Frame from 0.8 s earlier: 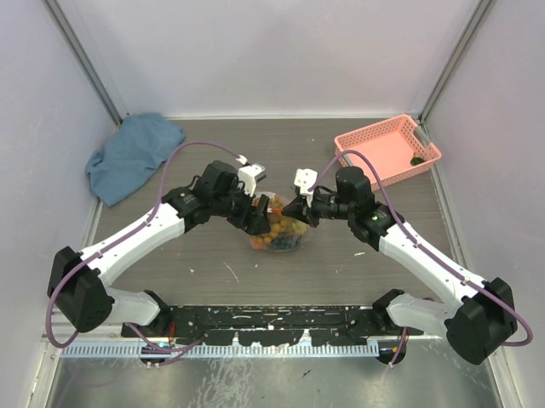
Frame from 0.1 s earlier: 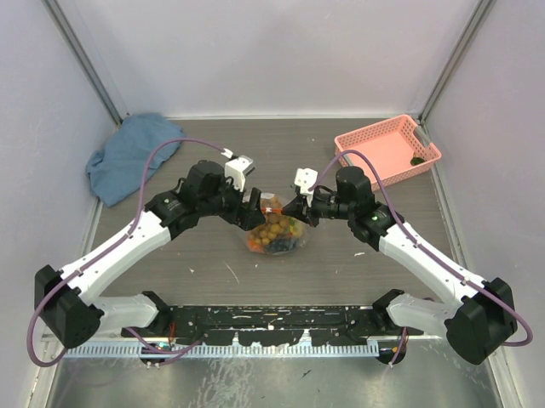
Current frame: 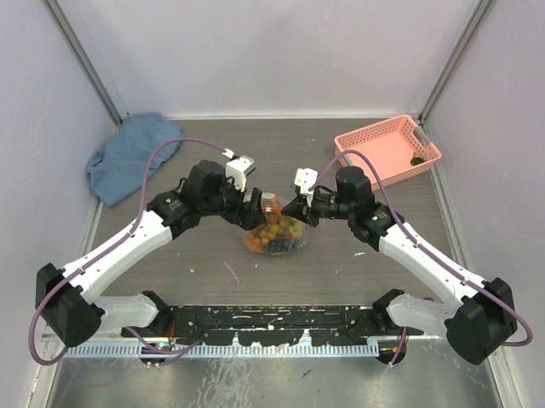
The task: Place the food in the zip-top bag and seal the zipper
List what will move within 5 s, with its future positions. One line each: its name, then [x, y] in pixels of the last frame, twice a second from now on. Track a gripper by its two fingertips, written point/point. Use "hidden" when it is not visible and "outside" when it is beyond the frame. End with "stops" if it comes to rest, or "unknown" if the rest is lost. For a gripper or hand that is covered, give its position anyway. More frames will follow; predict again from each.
robot's left gripper: [245, 207]/[266, 219] [254, 206]/[274, 218] [252, 210]/[272, 221] [244, 206]/[266, 218] [247, 201]/[269, 213] [254, 201]/[275, 214] [251, 207]/[272, 218] [245, 199]/[267, 213] [260, 198]/[275, 216] [271, 207]/[276, 216] [273, 214]/[274, 215]

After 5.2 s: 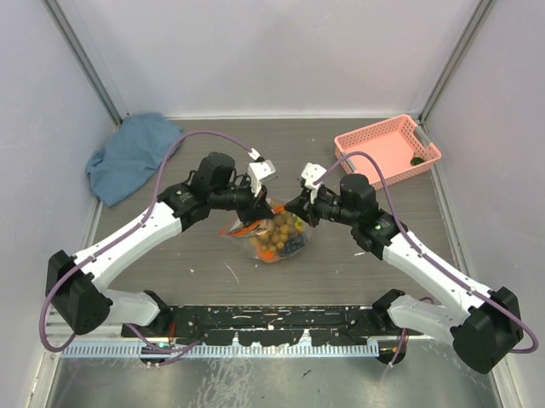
clear zip-top bag of fruit: [274, 232] [278, 225] [284, 221] [285, 218] [280, 213] [276, 214] [272, 221] [269, 231] [269, 247] [269, 262] [270, 273]
robot's left gripper: [272, 213]/[273, 215] [265, 214]/[266, 215] [257, 221]/[258, 223] [245, 221]/[246, 222] [237, 211]/[239, 212] [228, 220]/[233, 222] [221, 235]/[229, 237] [215, 246]/[229, 248] [206, 238]/[232, 237] [162, 216]/[192, 212] [144, 220]/[175, 218]
robot's right gripper: [287, 204]/[287, 204] [297, 197]/[297, 196] [307, 195]/[307, 194] [312, 194]/[312, 194] [306, 189]/[306, 189] [301, 196]/[302, 195] [292, 218]/[293, 216] [296, 231]/[304, 222] [322, 211]/[344, 202] [354, 206]/[382, 204] [360, 205]/[390, 205]

